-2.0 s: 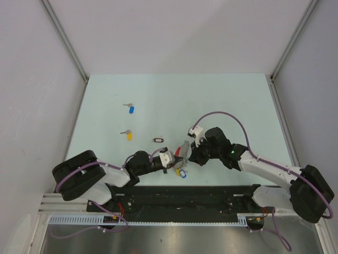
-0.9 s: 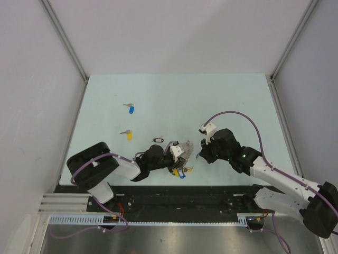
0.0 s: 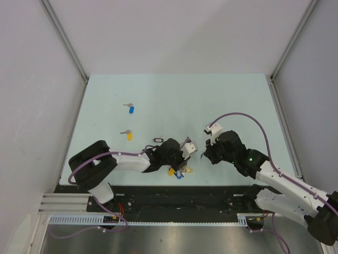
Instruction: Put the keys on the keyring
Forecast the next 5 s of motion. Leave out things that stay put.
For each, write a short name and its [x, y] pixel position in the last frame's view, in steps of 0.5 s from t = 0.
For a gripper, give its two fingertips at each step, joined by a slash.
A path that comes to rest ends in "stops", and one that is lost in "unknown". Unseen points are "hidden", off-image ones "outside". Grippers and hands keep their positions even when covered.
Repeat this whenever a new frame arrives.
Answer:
metal keyring holder with tagged keys: [182, 158] [182, 158] [180, 158] [180, 158] [180, 159] [179, 162] [178, 165] [177, 168] stops
key with blue tag: [202, 155] [201, 156] [198, 159] [197, 160] [195, 162] [191, 164] [188, 167] [186, 169] stops
robot's left gripper: [185, 161]/[187, 164] [186, 162]/[186, 162] [182, 164]/[183, 164] [181, 163]/[182, 166] [181, 165]/[181, 165] [180, 166]/[180, 166] [179, 166]/[179, 166] stops
robot's right gripper: [205, 153]/[205, 153] [204, 154]/[204, 154] [200, 158]/[200, 158] [198, 159]/[198, 159] [198, 160]/[198, 160] [192, 163]/[192, 163] [189, 167]/[189, 167] [187, 168]/[187, 168] stops

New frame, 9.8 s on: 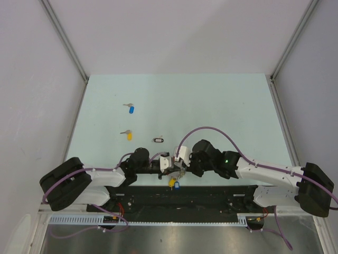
metal keyring holder with tagged keys: [177, 168] [177, 168] [177, 169] [177, 170] [177, 170] [176, 169] [176, 165] [171, 157] stops
key with blue tag: [185, 170] [185, 170] [185, 170] [186, 170] [185, 170] [184, 170] [189, 166] [194, 154] [192, 151] [199, 154] [203, 155]
robot's left gripper: [181, 169]/[181, 169] [181, 169]/[181, 169] [181, 170]/[181, 170] [181, 171]/[181, 171] [181, 172]/[181, 172] [180, 172]/[180, 172] [178, 165]/[178, 165] [174, 157]/[174, 157] stops
robot's right gripper: [186, 170]/[186, 170] [186, 170]/[186, 170] [186, 172]/[186, 172] [186, 172]/[186, 172] [185, 173]/[185, 173] [183, 171]/[183, 171] [193, 166]/[193, 166] [198, 155]/[198, 155] [196, 147]/[196, 147] [202, 155]/[202, 155] [200, 154]/[200, 154]

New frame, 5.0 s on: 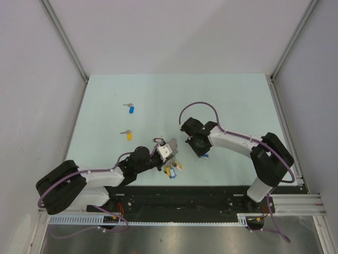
key with blue tag: [204, 156] [199, 153] [198, 152] hidden hidden hidden hidden hidden [200, 147] stops
robot's right gripper: [201, 154]/[201, 154] [194, 148]/[195, 147] [192, 145]/[196, 143] [191, 148]/[193, 146] [190, 149]/[192, 147] [189, 148]/[191, 145] [190, 146]/[191, 145] [196, 144]/[197, 143] [196, 141]/[198, 140] [195, 140]/[198, 139] [196, 138]/[199, 137]

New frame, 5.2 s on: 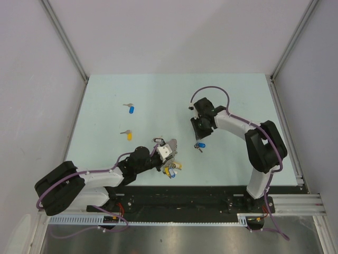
metal keyring holder with tagged keys: [171, 155] [171, 155] [171, 155] [171, 155] [172, 157] [175, 160] stops
key with blue tag: [200, 147] [200, 147] [200, 147] [193, 141] [189, 144] [186, 151] [184, 155] [183, 158] stops
robot's left gripper: [172, 156]/[172, 156] [172, 156]/[172, 156] [172, 156]/[172, 156] [172, 156]/[172, 156] [174, 157]/[174, 157] [177, 160]/[177, 160] [177, 159]/[177, 159] [177, 156]/[177, 156] [178, 158]/[178, 158] [183, 163]/[183, 163] [179, 158]/[179, 158]
robot's right gripper: [197, 139]/[199, 138] [197, 141]/[199, 141] [197, 142]/[198, 142] [197, 139]/[197, 139] [194, 144]/[194, 144] [187, 147]/[187, 147] [183, 153]/[183, 153] [182, 157]/[182, 157] stops

